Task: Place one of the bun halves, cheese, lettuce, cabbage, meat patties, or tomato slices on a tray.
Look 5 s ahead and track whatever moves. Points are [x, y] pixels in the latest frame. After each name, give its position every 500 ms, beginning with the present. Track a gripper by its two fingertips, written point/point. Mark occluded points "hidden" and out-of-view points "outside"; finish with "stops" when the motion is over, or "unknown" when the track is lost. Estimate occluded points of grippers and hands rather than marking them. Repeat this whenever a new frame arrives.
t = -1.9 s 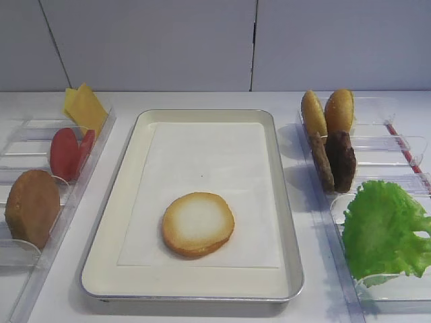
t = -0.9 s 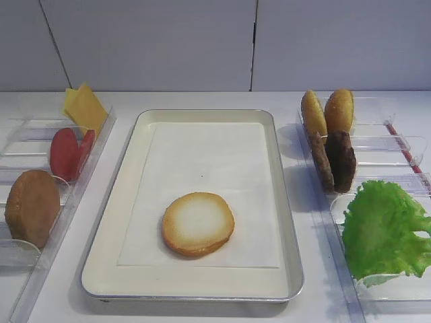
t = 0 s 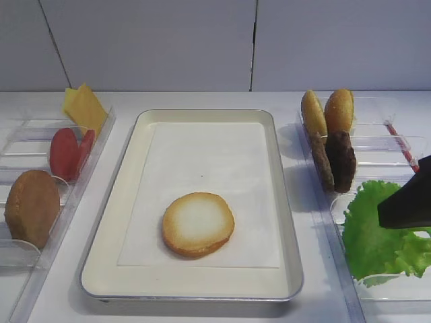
green lettuce leaf: [384, 230] [384, 230] [384, 230] [383, 230] [380, 223] [370, 186] [302, 167] [213, 182] [183, 197] [181, 203] [187, 212]
robot's right gripper: [396, 219]/outside [383, 212]/[425, 228] [371, 204]/[410, 221] [372, 211]/[403, 224] [388, 219]/[392, 221] [388, 170]/[393, 171] [313, 138]/[317, 140] [212, 172]/[216, 173] [183, 183]/[186, 185] [189, 187]/[192, 189] [208, 203]/[211, 204]

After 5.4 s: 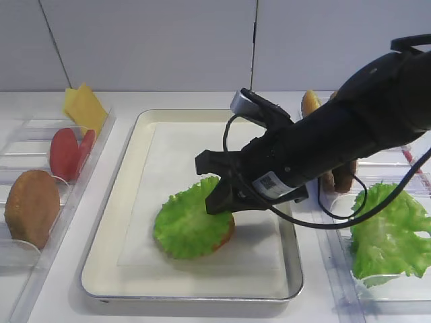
robot's right gripper: [214, 207]/[218, 208] [215, 207]/[222, 209] [201, 199]/[235, 206] [228, 184]/[266, 184] [257, 159]/[301, 157] [286, 100]/[335, 100] [401, 124]/outside outside outside stops

